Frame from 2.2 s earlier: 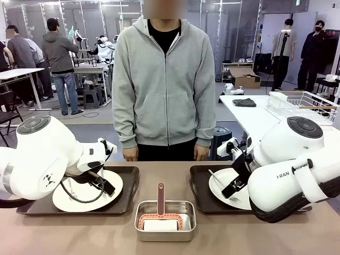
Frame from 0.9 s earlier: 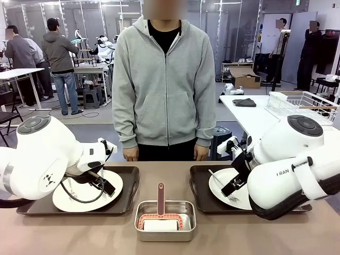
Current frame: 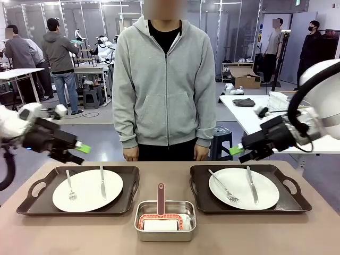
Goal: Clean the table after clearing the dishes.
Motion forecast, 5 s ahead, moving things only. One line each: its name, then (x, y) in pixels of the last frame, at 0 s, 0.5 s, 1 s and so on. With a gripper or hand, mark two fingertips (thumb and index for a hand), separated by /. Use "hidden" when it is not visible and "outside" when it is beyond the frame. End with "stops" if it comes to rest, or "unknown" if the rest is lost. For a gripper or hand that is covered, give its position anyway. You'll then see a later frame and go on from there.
dark brown tray: (81, 191) (81, 191) (81, 191) (81, 191) (81, 191) (81, 191) (81, 191) (96, 181) (167, 147) (223, 120) (244, 115)
white plate: (88, 191) (88, 191) (88, 191) (88, 191) (88, 191) (88, 191) (88, 191) (102, 180) (170, 144) (222, 117) (241, 113)
silver fork: (71, 186) (71, 186) (71, 186) (71, 186) (71, 186) (71, 186) (71, 186) (83, 176) (148, 145) (218, 121) (242, 117)
silver table knife: (103, 182) (103, 182) (103, 182) (103, 182) (103, 182) (103, 182) (103, 182) (112, 170) (168, 141) (217, 117) (236, 113)
hand on the left: (137, 158)/(135, 162) (137, 158)/(135, 162) (138, 158)/(135, 162) (139, 158)/(137, 162) (140, 157)/(137, 162) (100, 155)/(95, 160) (62, 165)/(54, 170) (63, 166)/(54, 170) (127, 147)/(120, 151) (206, 128)/(201, 133) (241, 123)/(236, 128)
hand on the right: (195, 158)/(198, 161) (195, 158)/(198, 161) (195, 158)/(199, 161) (196, 158)/(199, 161) (197, 158)/(200, 162) (173, 156)/(174, 161) (144, 164)/(147, 170) (144, 163)/(149, 167) (182, 133)/(189, 134) (207, 110)/(214, 109) outside
robot's left gripper: (92, 154)/(85, 163) (40, 150)/(41, 167) outside outside stops
robot's right gripper: (239, 162)/(229, 154) (272, 167)/(270, 150) (318, 178)/(315, 159) outside stops

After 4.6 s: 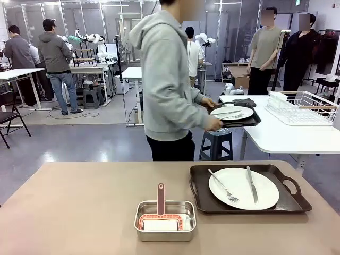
dark brown tray: (233, 115) (246, 116) (255, 116) (258, 115) stops
white plate: (232, 113) (244, 113) (252, 113) (256, 114) stops
silver fork: (231, 117) (244, 116) (253, 117) (257, 117) (257, 117) (257, 117) (255, 107) (253, 88) (251, 89) (250, 86) (250, 83)
silver table knife: (226, 113) (238, 113) (247, 113) (251, 113) stops
dark grey cloth: (244, 103) (244, 103) (244, 103) (244, 103) hidden hidden hidden (254, 80) (251, 83) (249, 81) (247, 79)
hand on the left: (223, 124)/(218, 129) (245, 122)/(241, 127) (256, 122)/(251, 127) (256, 121)/(252, 126) (255, 118)/(252, 122) (255, 115)/(252, 118) (253, 105)/(249, 108) (251, 86)/(249, 90) (250, 87)/(248, 91) (250, 84)/(248, 88) (250, 81)/(249, 85)
hand on the right: (211, 106)/(218, 105) outside outside (232, 99)/(236, 99) outside outside outside (245, 74)/(249, 72) outside outside (245, 72)/(248, 74)
robot's left gripper: outside outside (30, 138)/(29, 153) (97, 140)/(94, 145) (127, 167)/(127, 164) (128, 171)/(129, 167) (132, 173)/(133, 169) (144, 179)/(145, 177) (150, 184)/(152, 184) (156, 192)/(158, 194) (160, 195)/(163, 198)

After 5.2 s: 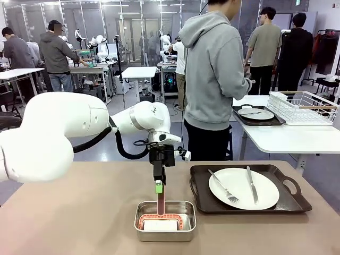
silver fork: (250, 81) (281, 81) (282, 97) hidden hidden hidden hidden hidden hidden hidden hidden
silver table knife: (251, 113) (251, 113) (251, 113) (251, 113) (248, 110) hidden hidden hidden hidden (284, 80) (284, 95)
pink lint roller: (160, 214) (160, 214) (160, 214) (160, 213) (161, 189) (148, 173) (130, 160) (129, 166) (129, 159) (117, 161) (116, 177)
dark grey cloth: (246, 79) hidden hidden hidden hidden hidden (252, 88) (249, 88) hidden hidden hidden
hand on the left: (250, 80)/(249, 83) (280, 75)/(280, 80) (285, 89)/(284, 95) (258, 109)/(254, 112) (254, 108)/(250, 111) (251, 98)/(248, 101) (249, 85)/(248, 89) (247, 86)/(246, 91) (250, 79)/(249, 84) (285, 81)/(284, 86) (287, 90)/(284, 95)
robot's left gripper: (160, 196)/(163, 198) (160, 196)/(162, 198) (162, 198)/(163, 198) (162, 196)/(163, 197) (163, 176)/(162, 177) (150, 132)/(147, 133) (125, 144)/(120, 145) (123, 151)/(118, 151) (122, 145)/(118, 146) (107, 148)/(103, 151) (104, 165)/(101, 168)

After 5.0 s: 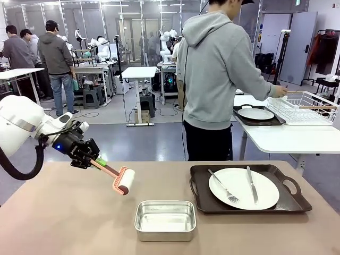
white plate: (256, 114) (256, 114) (255, 112) (254, 101) (254, 94) (256, 90) (263, 85) (279, 81) (321, 80) (317, 98) (320, 99)
pink lint roller: (116, 177) (120, 181) (117, 185) (109, 186) (91, 187) (68, 186) (52, 185) (40, 181) (44, 170) stops
dark grey cloth: hidden hidden hidden (258, 89) (259, 87) (260, 84) (260, 81) (260, 79) hidden hidden hidden
hand on the left: (287, 90)/(284, 95) (270, 115)/(266, 120) (262, 113)/(258, 118) (264, 99)/(260, 104) (261, 92)/(257, 96) (257, 90)/(254, 94) (261, 87)/(258, 91) (276, 83)/(273, 88) (320, 78)/(319, 85) (327, 85)/(326, 94) (328, 90)/(323, 99)
hand on the right: outside outside outside (248, 88)/(253, 87) (250, 87)/(256, 85) (251, 85)/(259, 82) (250, 82)/(257, 80) (249, 80)/(256, 78) outside outside outside
robot's left gripper: (104, 165)/(101, 168) (109, 171)/(106, 174) (105, 177)/(103, 181) (98, 178)/(96, 182) (77, 179)/(76, 182) (51, 179)/(49, 183) (31, 177)/(28, 180) (25, 170)/(22, 173) (32, 154)/(27, 156) stops

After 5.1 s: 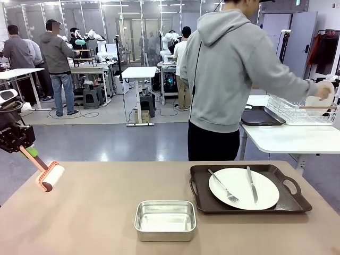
pink lint roller: (45, 171) (46, 171) (54, 168) (85, 159) (127, 176) (134, 178) (151, 186) (162, 194) (165, 199) (166, 203) (166, 203)
hand on the left: (328, 91)/(322, 100) (270, 113)/(265, 120) (234, 134)/(225, 139) (231, 132)/(221, 136) (228, 132)/(218, 137) (213, 132)/(205, 136) (150, 144)/(146, 148) (129, 145)/(128, 150) (136, 151)/(135, 155) (147, 156)/(145, 161) (140, 158)/(138, 162)
hand on the right: outside outside (237, 103)/(243, 101) outside outside (219, 128)/(222, 131) (195, 137)/(197, 140) (184, 144)/(185, 149) (192, 153)/(193, 157) (203, 158)/(205, 161) (198, 158)/(201, 162)
robot's left gripper: (33, 155)/(29, 157) (33, 155)/(29, 157) (42, 153)/(38, 154) (79, 139)/(78, 137) (128, 158)/(129, 155) (132, 158)/(133, 155) (146, 165)/(147, 161) (164, 177)/(165, 173) (167, 182)/(167, 179) (167, 187)/(167, 184) (166, 187)/(167, 184)

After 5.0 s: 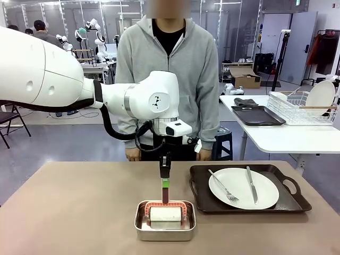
pink lint roller: (166, 203) (165, 203) (165, 204) (165, 204) (165, 205) (165, 208) (165, 212) stops
hand on the left: (140, 158)/(138, 162) (130, 159)/(127, 162) stops
hand on the right: (198, 158)/(201, 162) (187, 159)/(191, 162) stops
robot's left gripper: (166, 187)/(167, 184) (165, 187)/(166, 181) (163, 179)/(165, 168) (163, 178)/(165, 165) (163, 179)/(165, 167) (163, 179)/(165, 167) (163, 179)/(165, 167) (159, 162)/(157, 156) (86, 126)/(80, 134) (0, 152)/outside outside

